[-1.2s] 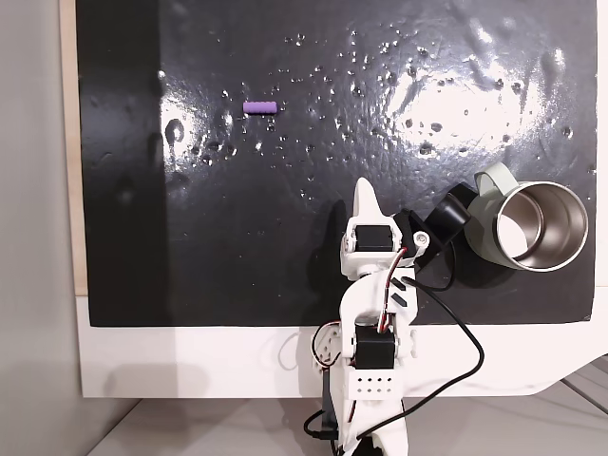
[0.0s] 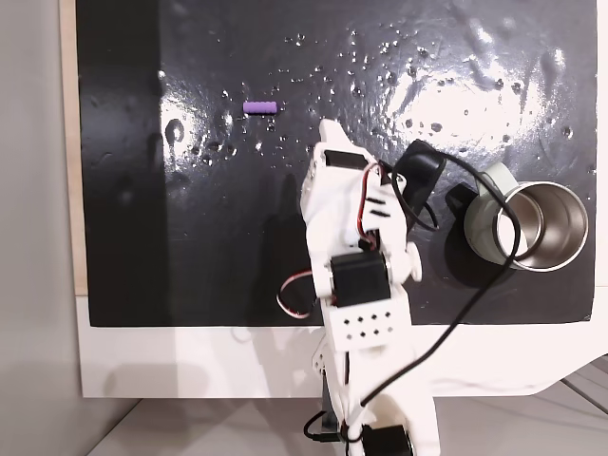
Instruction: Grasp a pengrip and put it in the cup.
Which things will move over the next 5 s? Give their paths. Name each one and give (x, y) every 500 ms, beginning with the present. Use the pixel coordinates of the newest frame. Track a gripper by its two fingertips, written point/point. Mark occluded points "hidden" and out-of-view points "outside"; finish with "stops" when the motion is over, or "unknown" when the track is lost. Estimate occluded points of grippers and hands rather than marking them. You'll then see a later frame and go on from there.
purple pen grip: (260, 108) hidden hidden hidden hidden hidden hidden hidden (504, 237) (509, 232) (517, 225)
gripper: (326, 128)/(301, 124) (285, 102)/(246, 93) (269, 97)/(234, 90) (267, 103)/(237, 98) (270, 109)/(246, 105) (268, 107)/(267, 106) (277, 63)/(276, 63) (399, 103)/(397, 103) (503, 205)/(501, 204) (584, 241)/(583, 240) (596, 237)/(562, 211)

